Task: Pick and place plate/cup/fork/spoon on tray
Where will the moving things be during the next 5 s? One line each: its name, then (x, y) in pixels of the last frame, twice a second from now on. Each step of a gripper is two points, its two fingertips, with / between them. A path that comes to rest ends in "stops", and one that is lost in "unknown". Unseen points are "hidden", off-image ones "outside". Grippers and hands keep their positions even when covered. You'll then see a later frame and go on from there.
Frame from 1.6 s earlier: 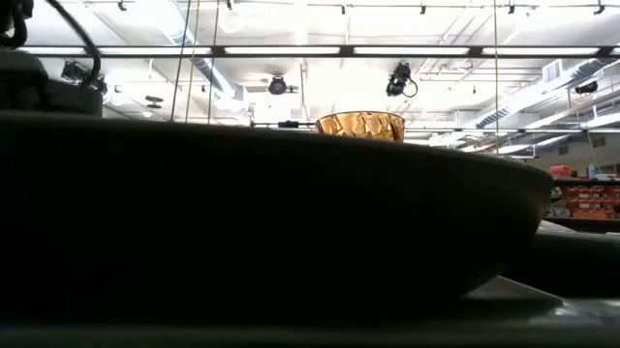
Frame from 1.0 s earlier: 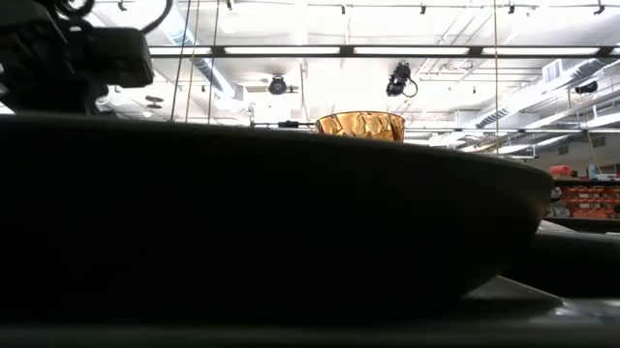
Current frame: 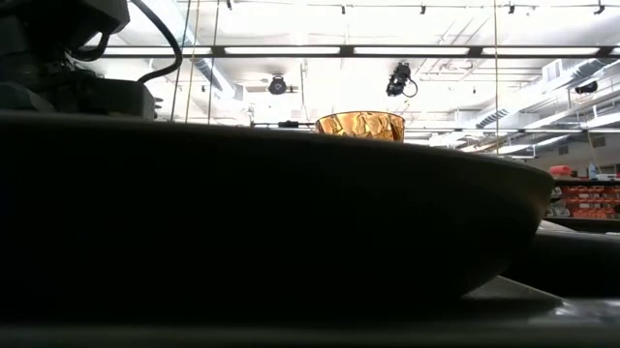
left gripper: (44, 230)/(82, 230) (41, 219)/(64, 219) (37, 212)/(51, 212) (32, 212)/(48, 212) (27, 191)/(50, 191) (24, 154)/(53, 154) (24, 145)/(53, 145) stops
right gripper: outside outside outside outside outside outside (573, 155)/(574, 146) (604, 228)/(594, 220) (608, 253)/(596, 245) (596, 235)/(588, 229) (575, 203)/(569, 199)

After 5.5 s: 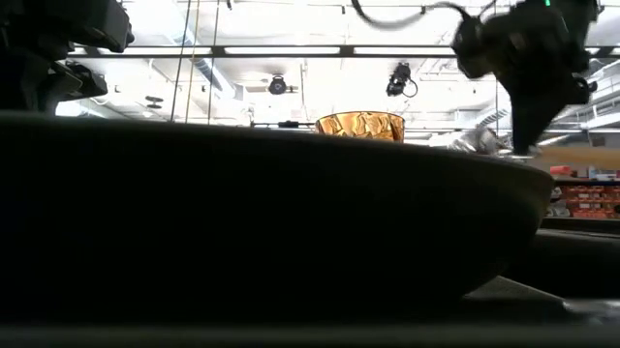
wooden-handled spoon: (544, 151) (475, 56) hidden hidden hidden hidden hidden hidden (97, 72) hidden hidden
left gripper: (24, 145)/(53, 145) (40, 135)/(67, 135) (137, 59)/(175, 30) (201, 36)/(223, 1) (220, 32)/(236, 0) (228, 30)/(240, 0) (203, 31)/(212, 6) (77, 53)/(87, 37) (2, 66)/(12, 56) outside outside
right gripper: (522, 155)/(518, 149) (458, 53)/(455, 47) (438, 14)/(435, 8) outside outside outside outside outside outside (392, 7)/(390, 2) (387, 3)/(386, 0)

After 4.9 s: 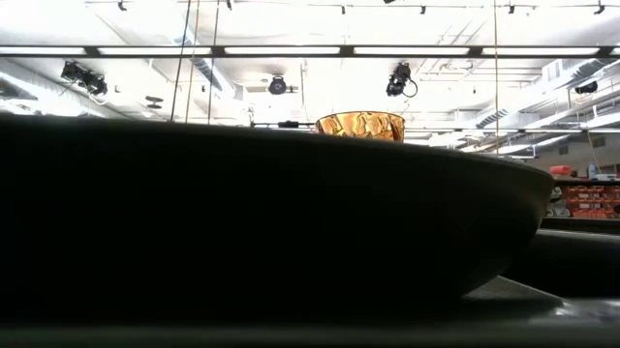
dark round plate: (247, 215) (247, 215) (247, 215) (247, 215) (247, 215) (247, 215) (247, 215) (247, 215) (247, 215) (242, 191) (240, 168)
left gripper: outside outside outside outside outside outside outside (0, 189)/(20, 180) (0, 198)/(11, 190) (0, 163)/(5, 159) (0, 126)/(7, 120)

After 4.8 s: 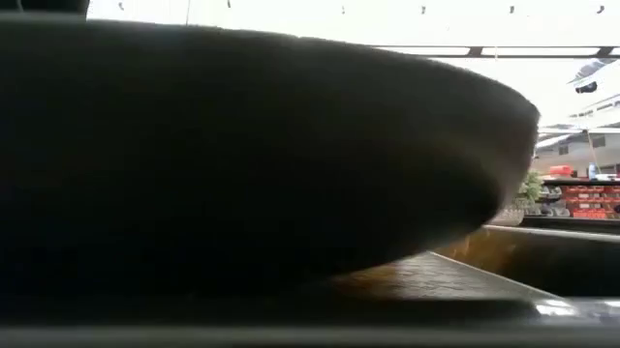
dark round plate: (235, 155) (248, 189) (258, 217) stops
left gripper: (0, 111)/(5, 106) (0, 149)/(10, 141) (0, 168)/(12, 159) (0, 126)/(0, 116) outside outside outside outside outside outside outside

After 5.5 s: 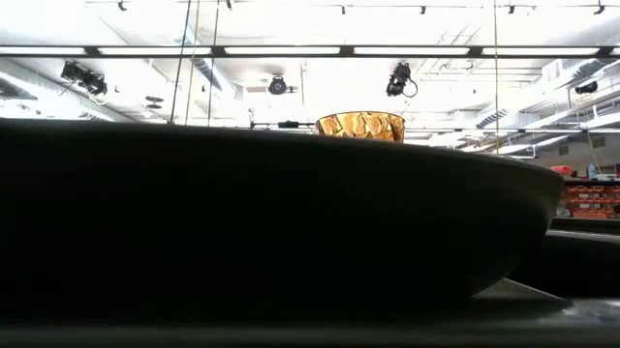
dark round plate: (258, 217) (258, 217) (258, 217) (258, 217) (267, 217) (276, 217) stops
amber faceted cup: (360, 174) (360, 174) (360, 174) (360, 174) (368, 175) (375, 176) stops
dark gray tray: (310, 323) (310, 323) (310, 323) (310, 323) (313, 314) (315, 303) stops
left gripper: outside outside outside outside outside outside (0, 232)/(10, 232) (0, 215)/(13, 215) (78, 114)/(81, 109) outside outside
right gripper: outside outside outside outside outside outside outside outside outside (465, 0)/(467, 0) (468, 40)/(469, 38)

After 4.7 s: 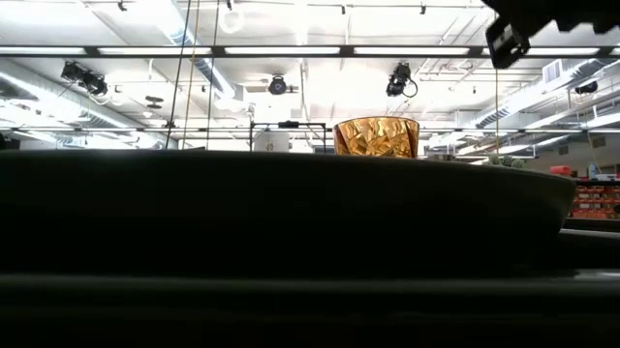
left gripper: outside outside outside outside outside outside (122, 0)/(122, 0) (116, 3)/(114, 0) (104, 44)/(102, 40) (107, 50)/(105, 47) (108, 49)/(107, 46)
right gripper: (465, 0)/(467, 0) (470, 67)/(471, 63) (473, 65)/(474, 61) (483, 72)/(484, 68) (484, 75)/(485, 71) stops

